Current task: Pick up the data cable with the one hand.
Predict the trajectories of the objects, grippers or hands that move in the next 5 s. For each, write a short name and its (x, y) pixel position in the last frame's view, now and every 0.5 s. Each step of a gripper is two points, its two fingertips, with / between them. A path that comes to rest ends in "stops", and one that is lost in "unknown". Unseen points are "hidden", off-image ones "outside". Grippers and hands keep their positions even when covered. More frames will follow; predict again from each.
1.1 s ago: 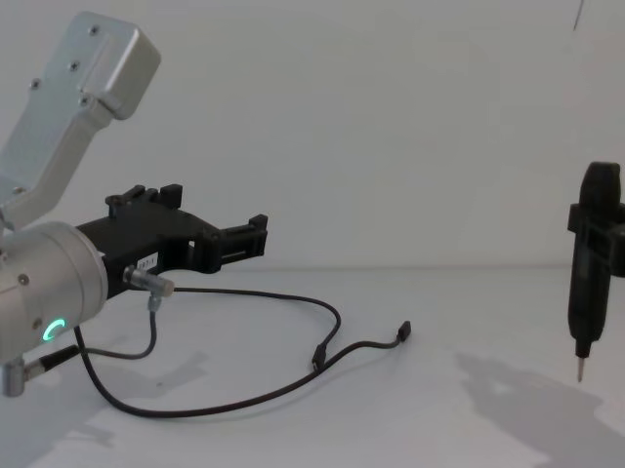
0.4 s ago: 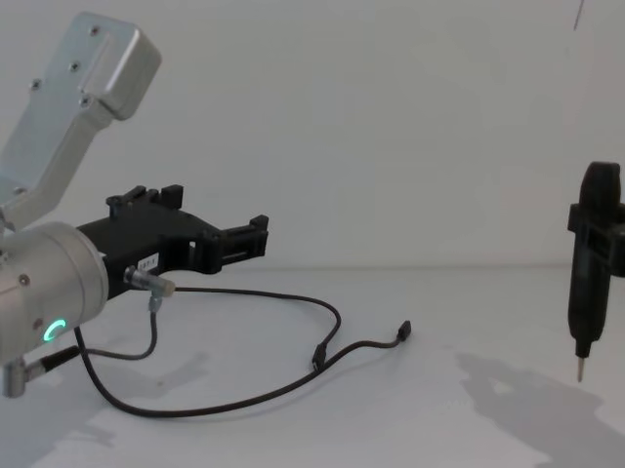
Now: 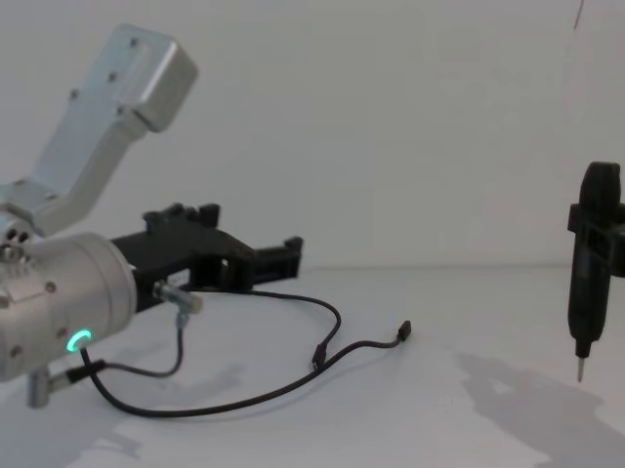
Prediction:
black data cable: (230, 359) (230, 359) (230, 359) (230, 359) (230, 359) (230, 354) (230, 347) (222, 331) (218, 330) (221, 336) (223, 339)
black electric screwdriver: (592, 263) (592, 263) (592, 263) (592, 263) (592, 263) (592, 263) (592, 263) (592, 263) (577, 251) (537, 221) (494, 194)
left gripper: (297, 259)/(212, 220) (359, 324)/(276, 279) (376, 339)/(290, 298) (384, 355)/(303, 319) (382, 360)/(343, 342) (376, 344)/(363, 336) (373, 318)/(361, 310) (349, 274)/(339, 267) (329, 277)/(320, 269) (326, 287)/(317, 278) (326, 290)/(316, 281)
right gripper: (574, 219)/(603, 214) (574, 219)/(603, 214) (574, 219)/(603, 214) (574, 219)/(603, 214) (574, 219)/(603, 214) (574, 219)/(603, 214) (574, 219)/(603, 214) (574, 219)/(603, 214) (559, 208)/(590, 203) (521, 179)/(553, 176) (480, 152)/(511, 150)

